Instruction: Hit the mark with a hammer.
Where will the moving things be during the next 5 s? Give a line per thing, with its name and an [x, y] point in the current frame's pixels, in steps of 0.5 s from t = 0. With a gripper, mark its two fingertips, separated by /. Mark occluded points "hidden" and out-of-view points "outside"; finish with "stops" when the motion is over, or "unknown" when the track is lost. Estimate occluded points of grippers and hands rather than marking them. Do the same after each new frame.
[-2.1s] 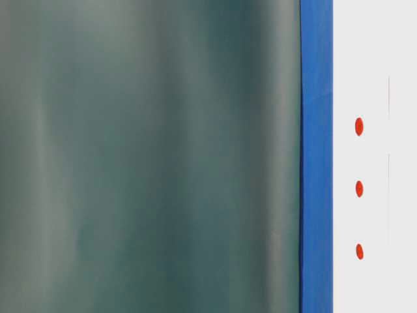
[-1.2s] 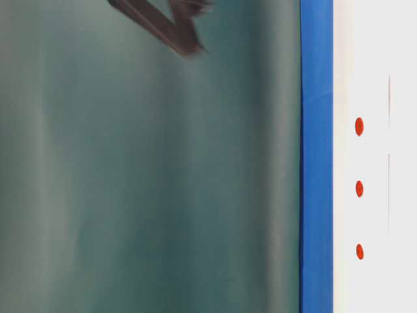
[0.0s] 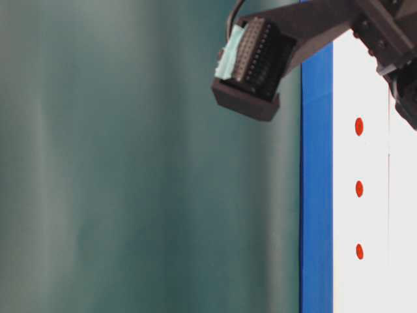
wooden mallet: hidden hidden [413, 228] [262, 238] [228, 221] [222, 199] [188, 219] [146, 228] stops
right gripper: outside outside outside [288, 207]/[275, 211] [246, 204]/[237, 203] [236, 192]/[228, 192] [207, 202]/[181, 198] [165, 213]/[135, 215] stops

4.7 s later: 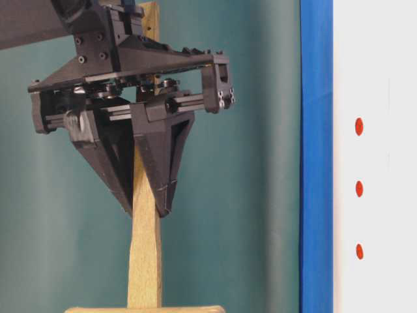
wooden mallet: [145, 228] [147, 229] [150, 230] [153, 231] [164, 237] [176, 243] [176, 241] [175, 240] [181, 233] [190, 220] [193, 197]
right gripper: [164, 214]/[134, 215] [166, 215]/[135, 217] [168, 216]/[137, 217] [170, 217]/[140, 218] [186, 208]/[150, 210] [202, 199]/[161, 202] [216, 192]/[182, 191] [209, 193]/[193, 195] [211, 191]/[200, 192] [220, 180]/[210, 180] [223, 155]/[215, 156]
left gripper: outside [114, 312]/[127, 305] [116, 306]/[132, 295] [117, 300]/[137, 286] [133, 301]/[149, 295] [148, 302]/[161, 303] [146, 302]/[159, 304] [143, 302]/[157, 302] [140, 300]/[150, 300] [139, 298]/[146, 299] outside

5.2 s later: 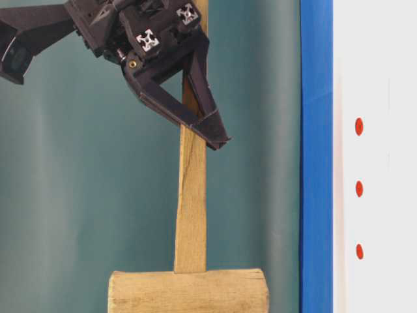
wooden mallet: [192, 188] [195, 177] [219, 171] [243, 165] [249, 153] [192, 121] [308, 116] [236, 112] [270, 84] [287, 63] [244, 70]
right gripper: [221, 144]/[213, 146] [224, 140]/[216, 141] [246, 133]/[238, 134] [268, 126]/[260, 126] [273, 112]/[265, 111] [220, 70]/[213, 73] [340, 57]/[333, 59] [263, 57]/[257, 59] outside outside outside

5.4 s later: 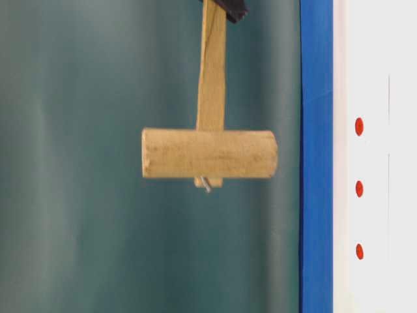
wooden mallet: [212, 75] [216, 153] [212, 172] [209, 183] [209, 184] [212, 183] [216, 182] [240, 182] [232, 183] [208, 183] [193, 185]
right gripper: [241, 16]/[233, 19] [242, 98]/[234, 100] [239, 121]/[231, 124] [238, 135]/[229, 138] [238, 136]/[229, 138] [240, 135]/[232, 137] [243, 133]/[234, 137] [237, 138]/[221, 143] [232, 141]/[211, 148] [231, 142]/[204, 146] [238, 144]/[217, 152]
left gripper: outside outside outside outside [207, 258]/[195, 246] [214, 257]/[200, 248] [222, 255]/[206, 251] [229, 256]/[218, 249] [203, 241]/[209, 244] [163, 233]/[212, 247] [150, 234]/[201, 246]

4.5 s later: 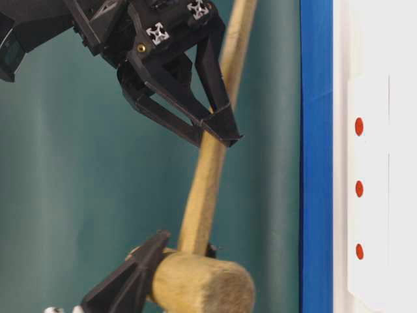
wooden mallet: [208, 183] [193, 185] [185, 187] [211, 179] [217, 171] [223, 163] [299, 203] [362, 231] hidden hidden hidden
right gripper: [231, 142]/[204, 145] [238, 144]/[217, 152] [229, 151]/[217, 157] [246, 141]/[235, 147] [251, 132]/[240, 138] [258, 124]/[247, 129] [348, 152]/[331, 157] [414, 180]/[394, 181] outside outside outside
left gripper: [164, 233]/[212, 247] [150, 234]/[201, 246] [144, 243]/[195, 253] [166, 254]/[212, 262] outside outside outside outside outside outside outside

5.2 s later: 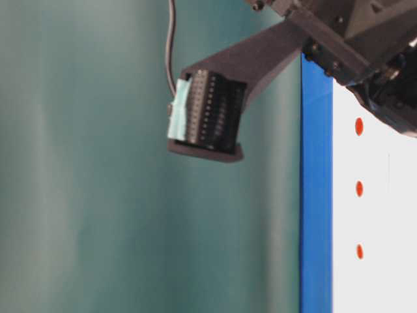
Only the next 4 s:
right gripper: outside outside [416, 137]/[382, 154] [331, 135]/[317, 139] [254, 102]/[246, 106] [173, 21]/[166, 23] outside outside outside

